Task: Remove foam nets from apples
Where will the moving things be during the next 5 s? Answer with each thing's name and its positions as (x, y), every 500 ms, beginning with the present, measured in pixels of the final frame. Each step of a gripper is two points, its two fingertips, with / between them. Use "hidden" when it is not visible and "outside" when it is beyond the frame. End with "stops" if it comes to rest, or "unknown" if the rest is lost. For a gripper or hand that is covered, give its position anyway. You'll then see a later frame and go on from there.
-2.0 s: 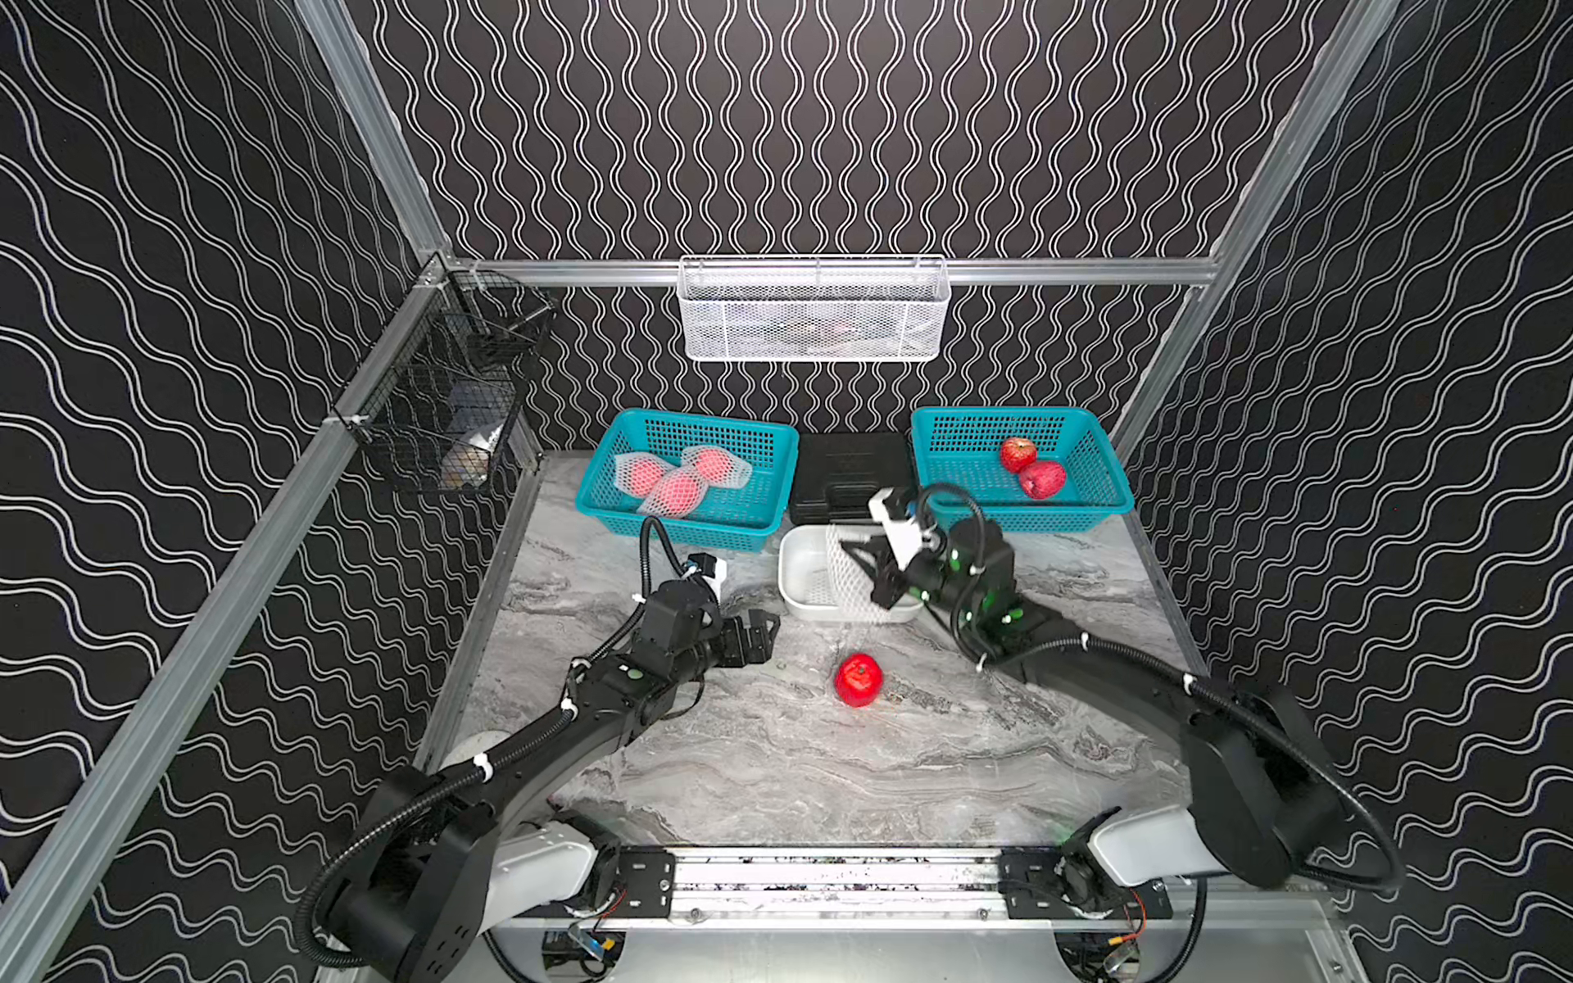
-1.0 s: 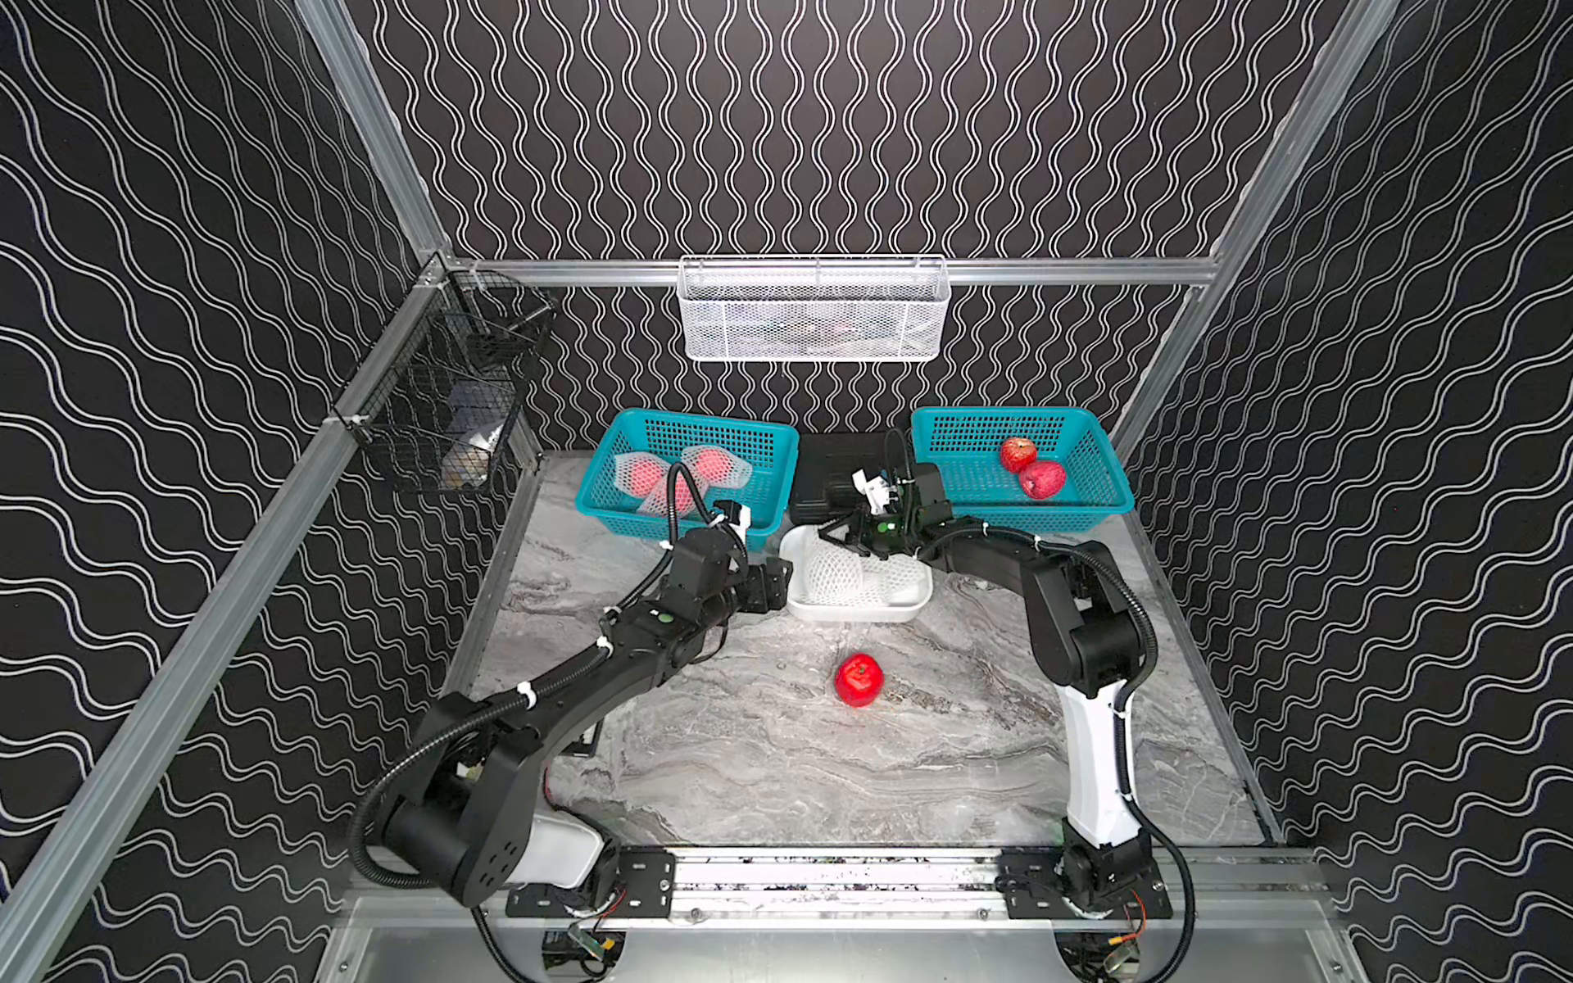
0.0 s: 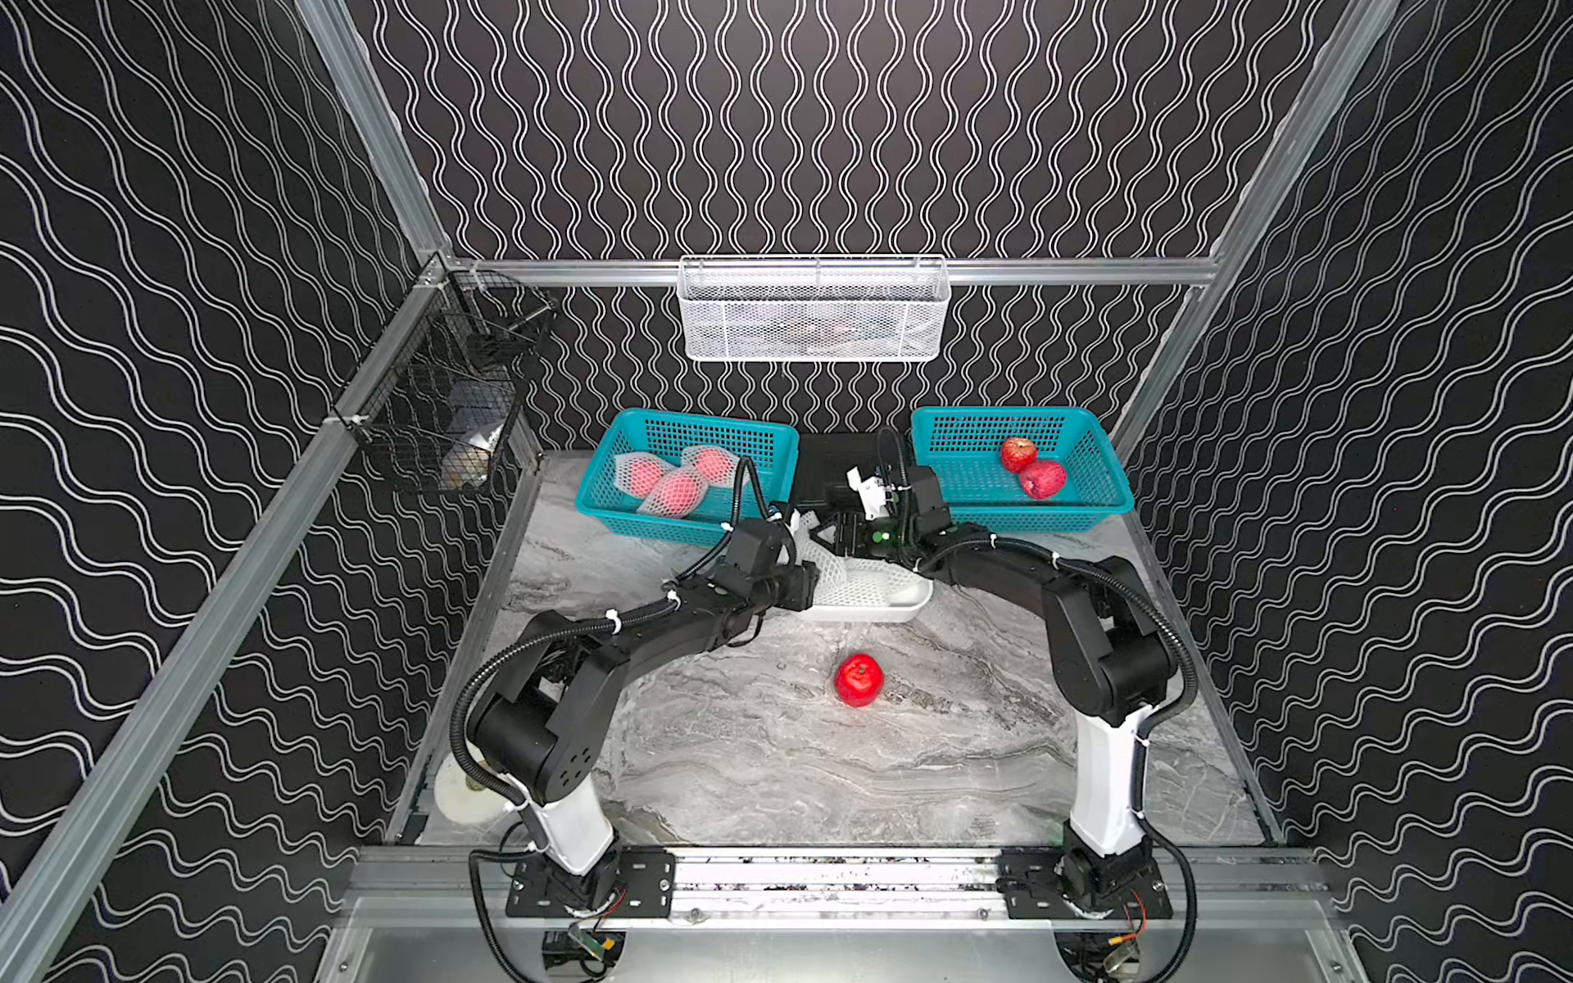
bright red apple: (858, 678) (858, 678) (858, 678) (858, 678) (858, 678) (858, 678) hidden (896, 615) (960, 531) (1025, 447) (1062, 437)
white foam net: (833, 568) (841, 560) (841, 570) (825, 568) (809, 568) (806, 568) (809, 568) (809, 564) (809, 555) stops
robot's left gripper: (786, 568)/(820, 575) (798, 571)/(833, 580) (803, 580)/(839, 591) (798, 557)/(843, 569) (765, 625)/(816, 640) (763, 664)/(814, 687) (766, 679)/(816, 705) (807, 675)/(840, 700) (847, 645)/(874, 664) (873, 619)/(900, 637) (870, 609)/(909, 644)
robot's right gripper: (811, 534)/(834, 536) (833, 496)/(871, 498) (883, 547)/(919, 551) (867, 584)/(906, 580) (840, 645)/(887, 636) (833, 673)/(885, 662) (844, 686)/(870, 680) (877, 593)/(900, 592) (977, 473)/(998, 486) (1009, 441)/(1032, 455) (1049, 430)/(1072, 444)

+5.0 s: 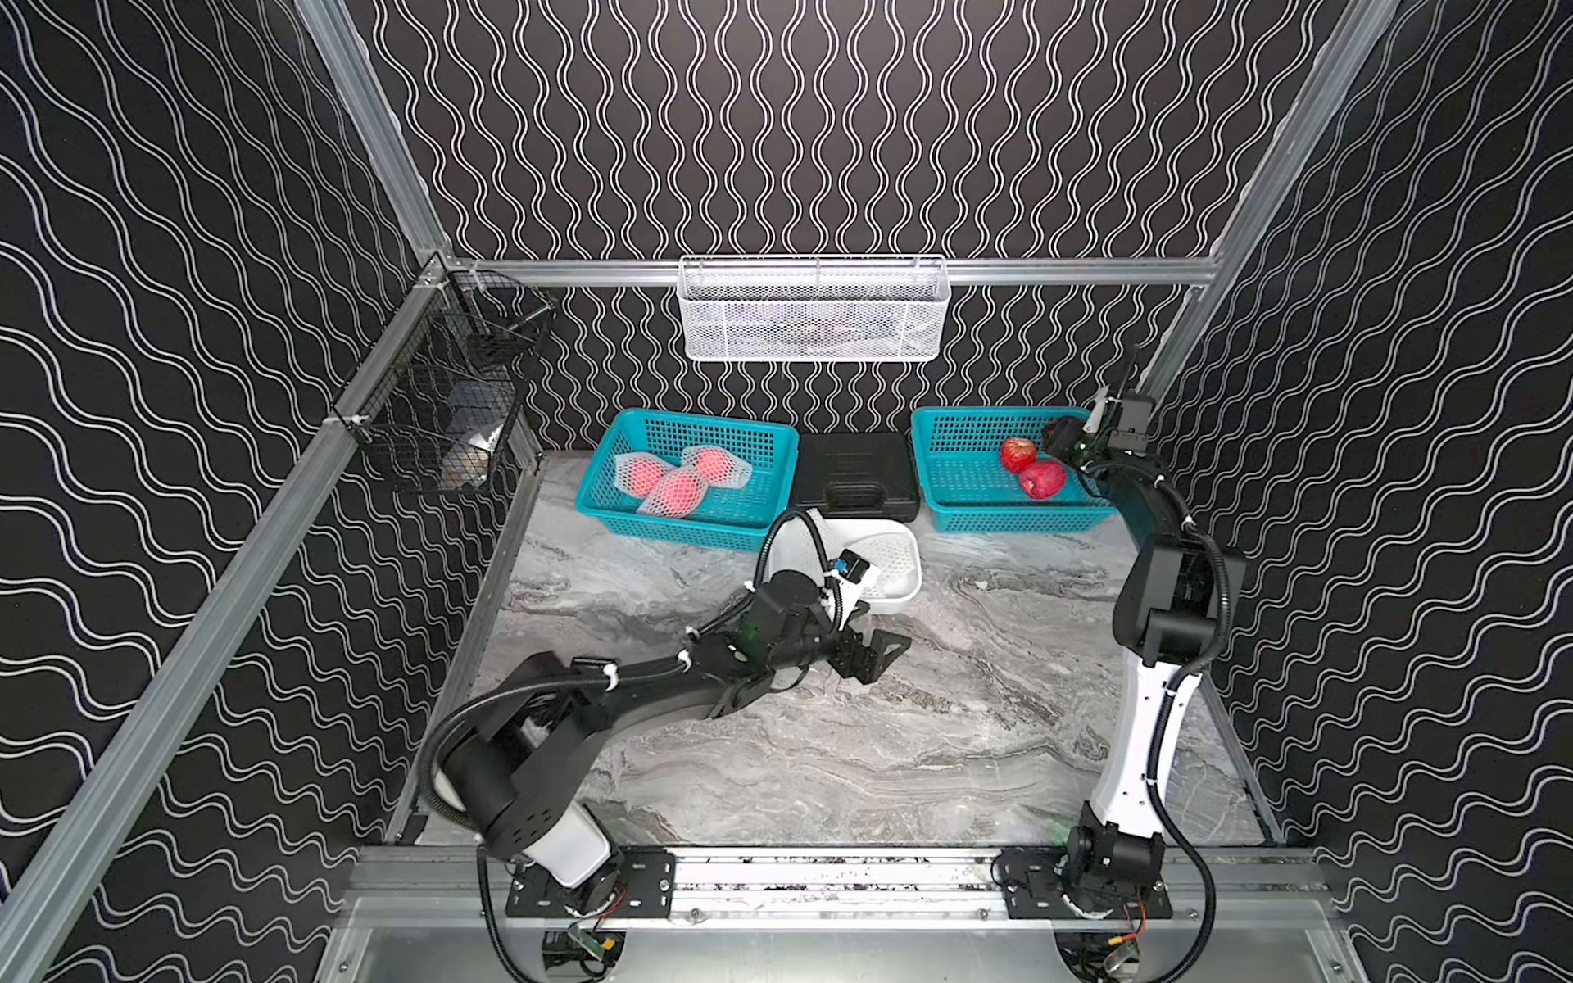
robot's left gripper: (870, 609)/(909, 644) (830, 626)/(874, 666) (809, 601)/(860, 641) (790, 551)/(845, 583) (705, 461)/(759, 462) (644, 454)/(699, 460) (650, 471)/(699, 481) (662, 476)/(707, 485) (664, 482)/(704, 490) stops
robot's right gripper: (1049, 430)/(1072, 444) (1054, 436)/(1080, 452) (1056, 421)/(1092, 444) (1037, 396)/(1080, 418) (903, 463)/(949, 471) (849, 582)/(892, 571) (809, 633)/(847, 609) stops

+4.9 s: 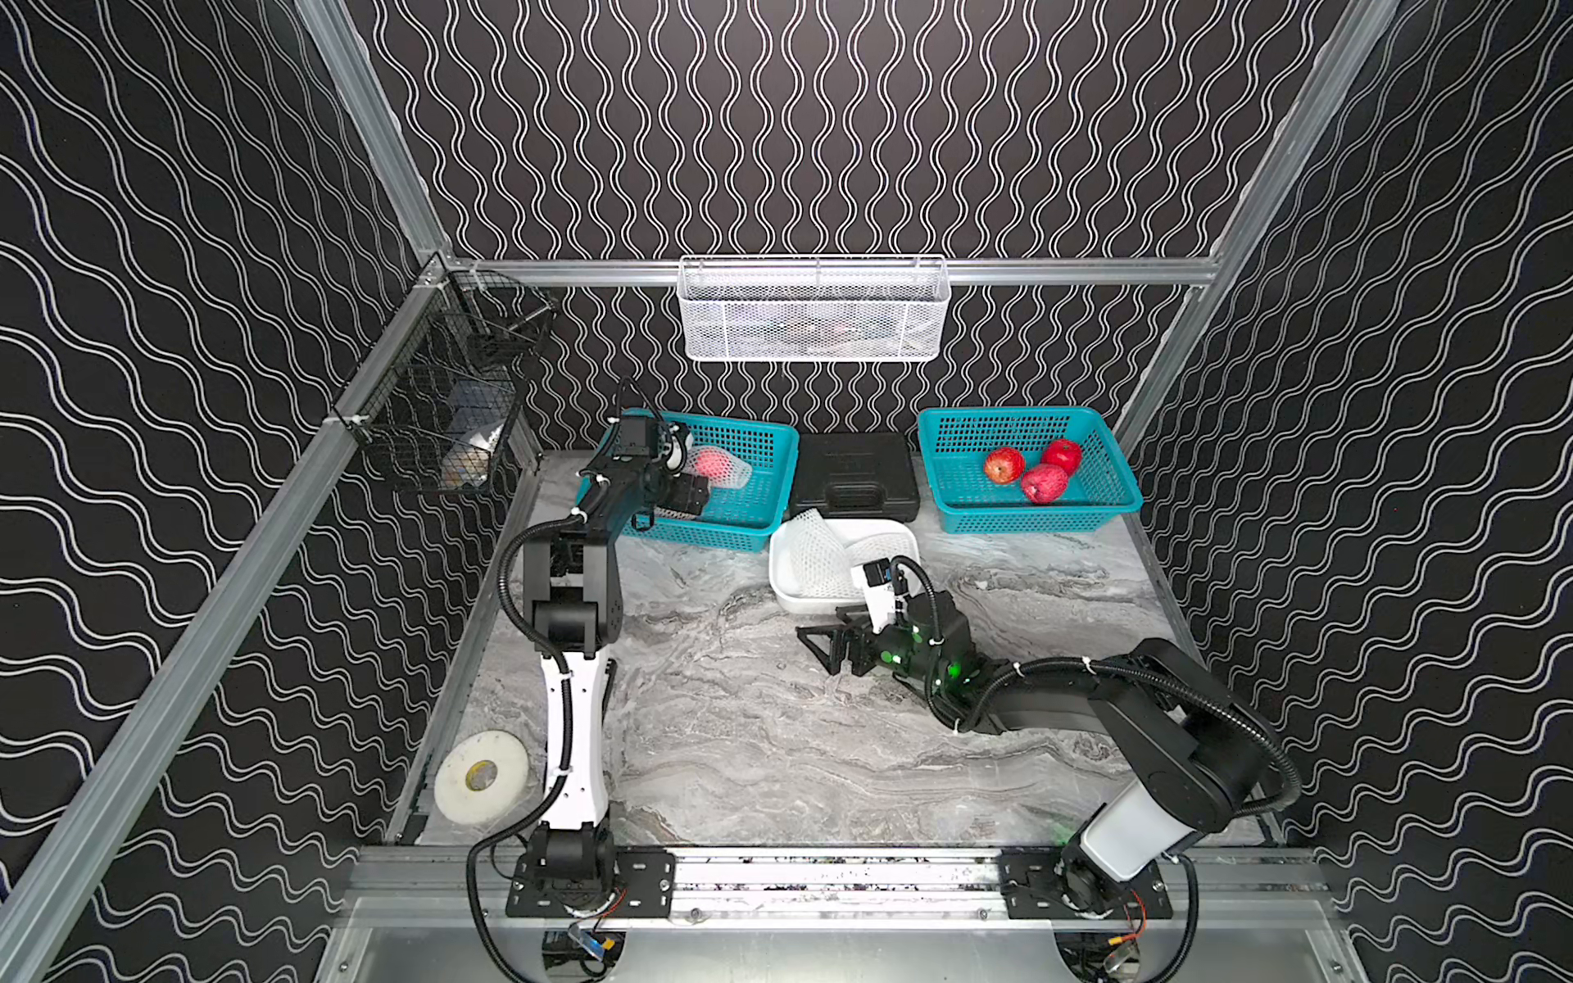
pinkish red apple: hidden hidden hidden (723, 469) (770, 546) (828, 640) (848, 682) stops
white foam net: hidden hidden hidden (718, 482) (766, 552) (822, 644) (841, 685) stops
robot's left gripper: (668, 488)/(707, 496) (670, 491)/(703, 497) (665, 477)/(699, 483) (675, 461)/(711, 467) (753, 534)/(791, 546) (811, 639)/(845, 663) (838, 674)/(868, 710) (828, 664)/(869, 715) (782, 684)/(826, 723) (803, 694)/(827, 718) (822, 688)/(825, 691)
robot's right gripper: (799, 633)/(836, 614) (801, 631)/(837, 612) (802, 630)/(839, 612) (812, 627)/(850, 609) (851, 612)/(897, 597) (869, 602)/(921, 592) (892, 608)/(947, 602) stops

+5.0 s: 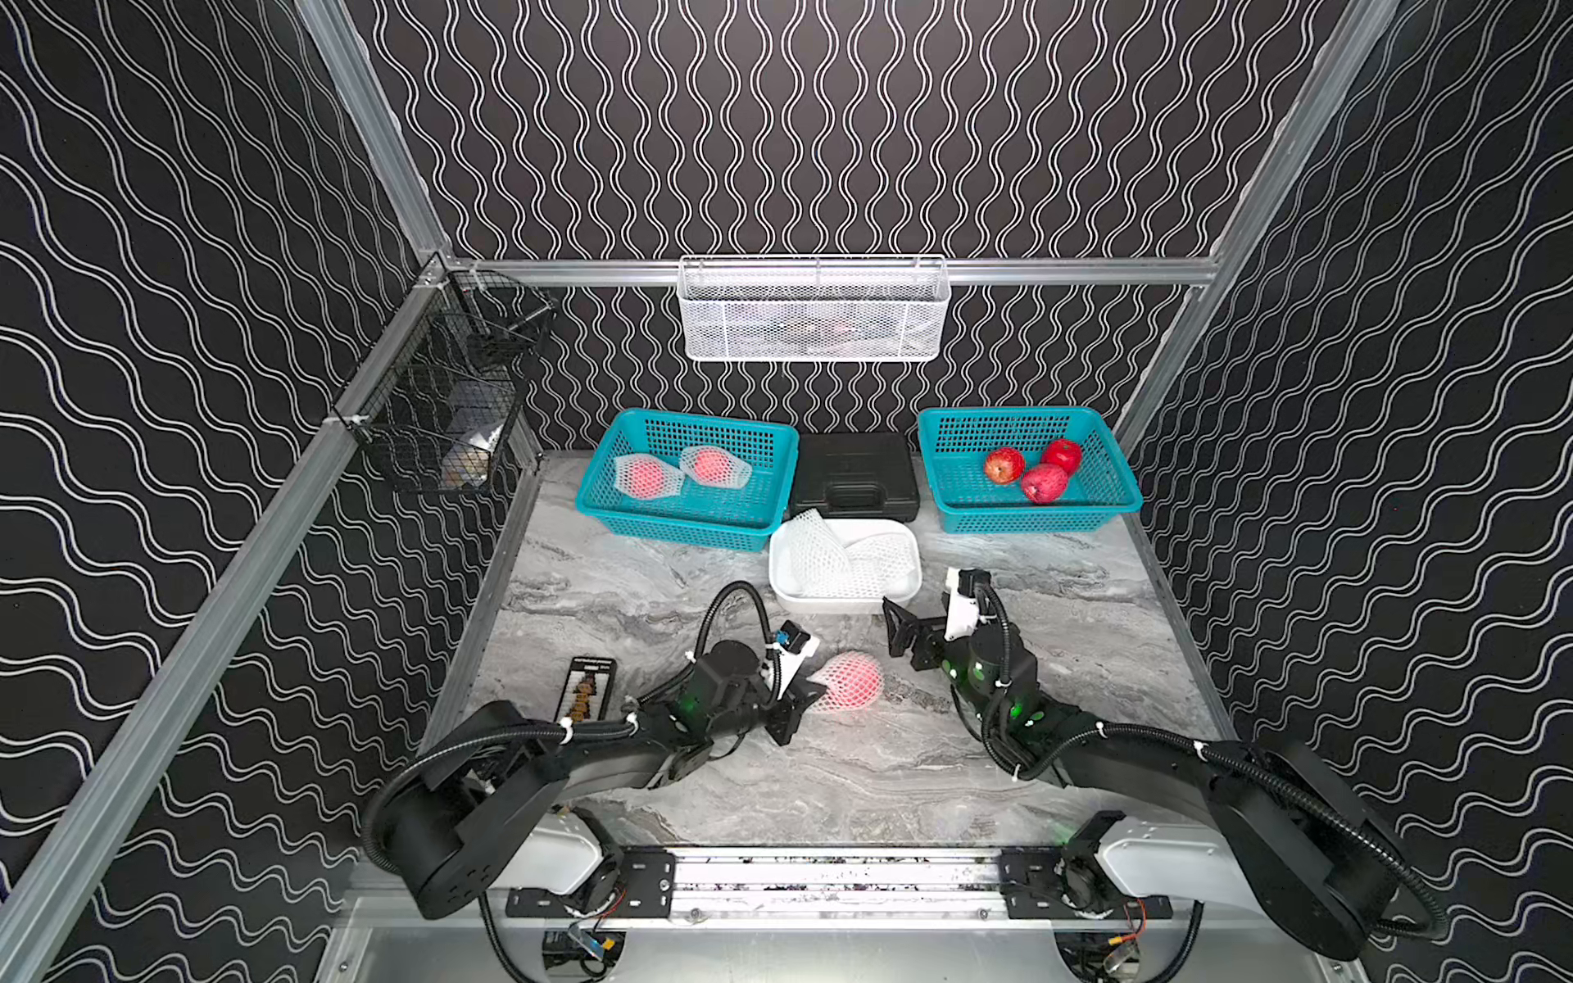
white foam net: (845, 681) (833, 666) (835, 663) (846, 636) (866, 524) (856, 535) (849, 557) stops
robot's left gripper: (822, 688)/(825, 691) (824, 667)/(827, 669) (824, 664)/(826, 666) (842, 640)/(845, 642) (861, 525)/(863, 525) (835, 533)/(837, 533) (823, 564)/(825, 564) (812, 573)/(814, 573) (797, 556)/(823, 557) (802, 573)/(824, 576) (801, 576)/(821, 579)
robot's right gripper: (887, 603)/(943, 598) (887, 604)/(943, 600) (889, 603)/(945, 599) (899, 603)/(956, 601) (927, 596)/(984, 603) (938, 569)/(990, 575) (892, 509)/(893, 509) (829, 536)/(831, 536) (827, 565)/(829, 565) (830, 559)/(834, 560) (843, 545)/(852, 545)

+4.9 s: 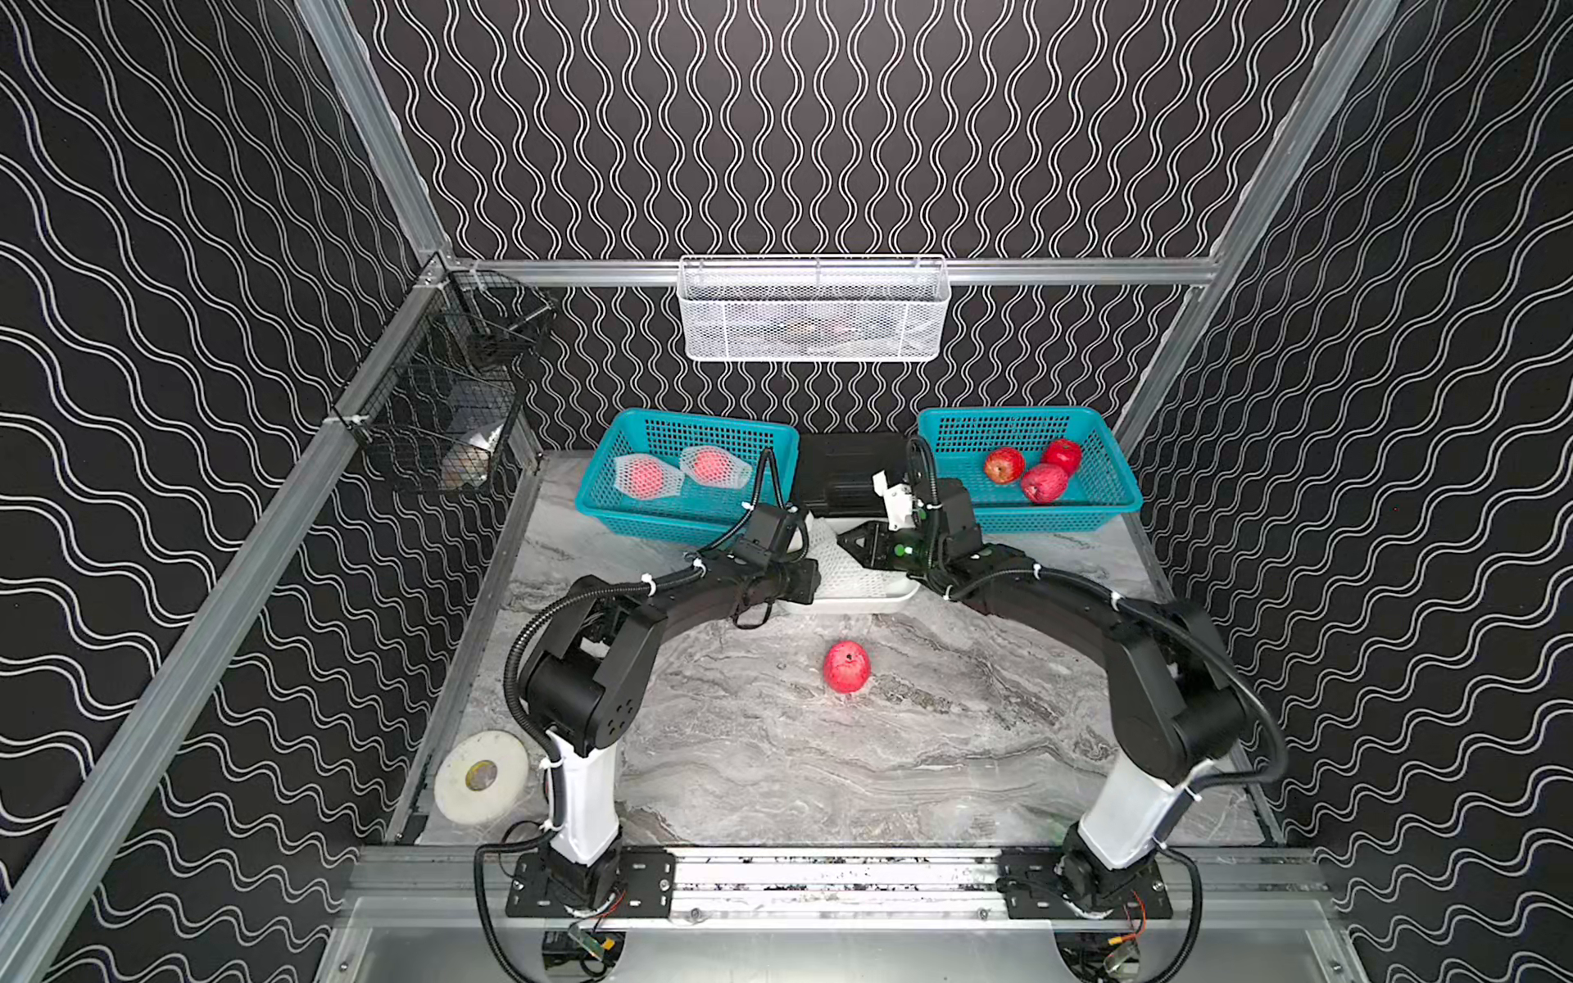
pinkish red apple: (845, 666) (845, 666) (845, 666) (845, 666) (849, 662) (853, 632) (936, 524) (1005, 462) (1039, 436) (1032, 445) (1022, 455)
robot's left gripper: (801, 576)/(820, 580) (799, 565)/(825, 570) (767, 563)/(821, 575) (742, 649)/(796, 669) (756, 689)/(806, 716) (760, 662)/(812, 690) (817, 584)/(868, 617) (863, 561)/(913, 593) (856, 571)/(906, 602) (848, 564)/(899, 595) (822, 541)/(877, 568)
robot's right gripper: (838, 539)/(847, 540) (861, 624)/(876, 616) (836, 646)/(866, 633) (828, 666)/(870, 650) (827, 667)/(859, 655) (836, 636)/(856, 627) (922, 502)/(943, 508) (987, 446)/(1007, 459) (1030, 418)/(1052, 430) (1029, 415)/(1065, 434) (1039, 394)/(1082, 419)

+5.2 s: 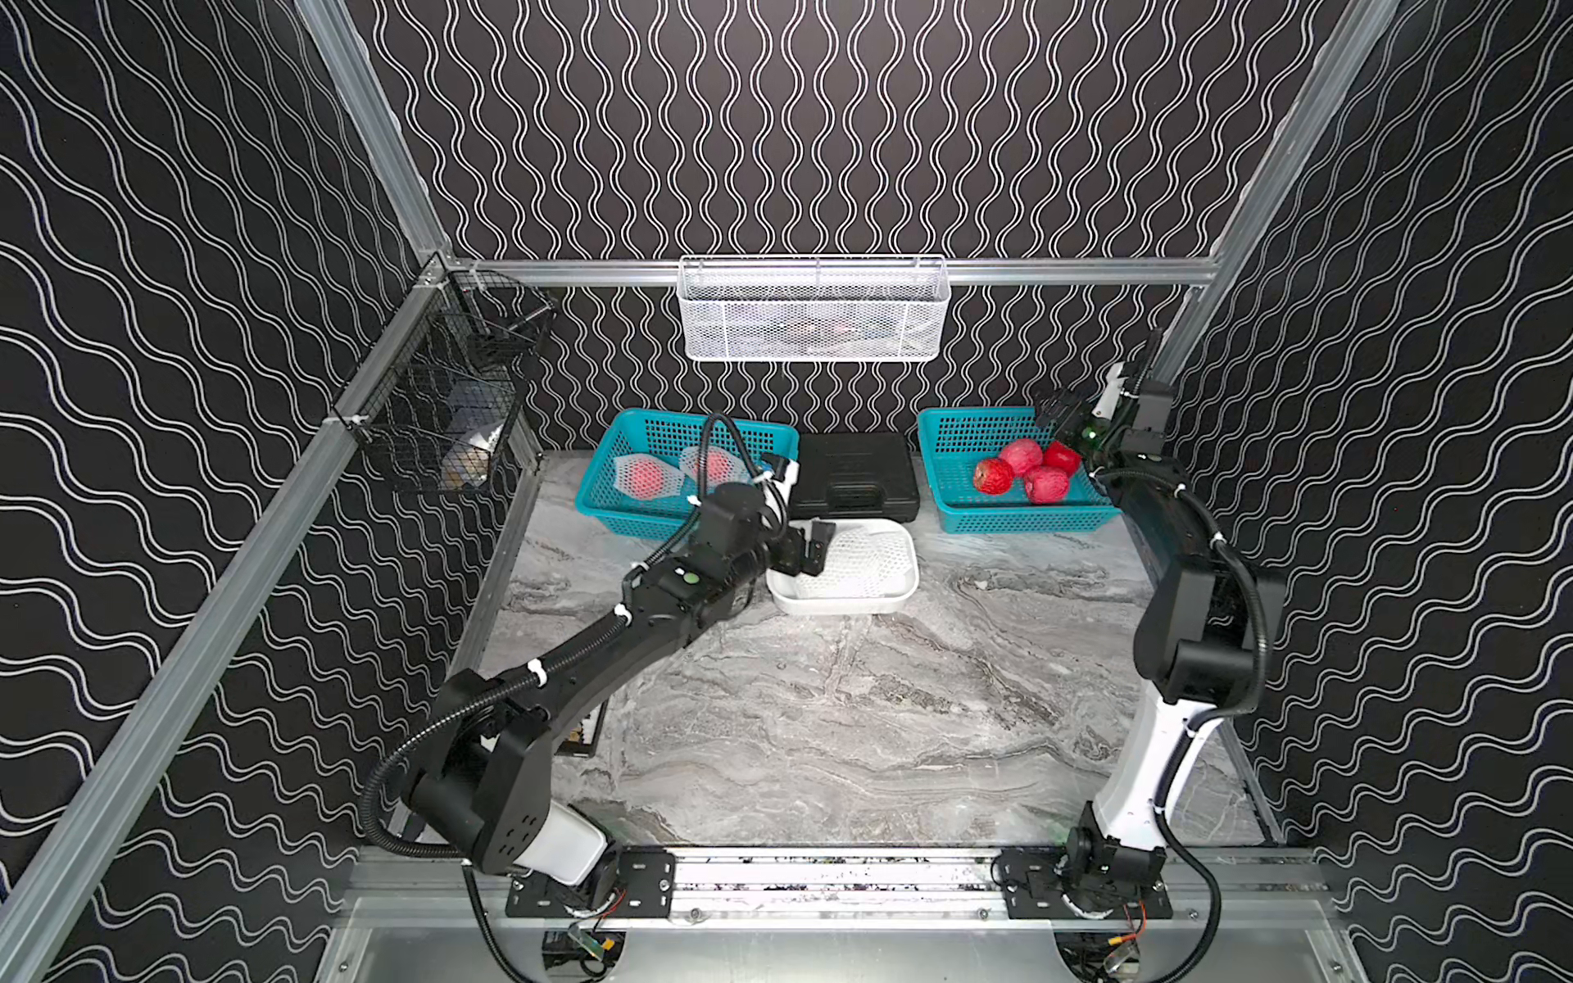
robot's left gripper: (777, 511)/(835, 528) (696, 464)/(752, 466) (684, 481)/(734, 467) (694, 478)/(738, 457) (699, 485)/(737, 459) (703, 483)/(737, 454) (702, 480)/(734, 450) (710, 481)/(745, 456) stops
robot's right gripper: (1038, 397)/(1080, 424) (922, 500)/(963, 515) (852, 627)/(896, 603) (841, 624)/(889, 593) stops

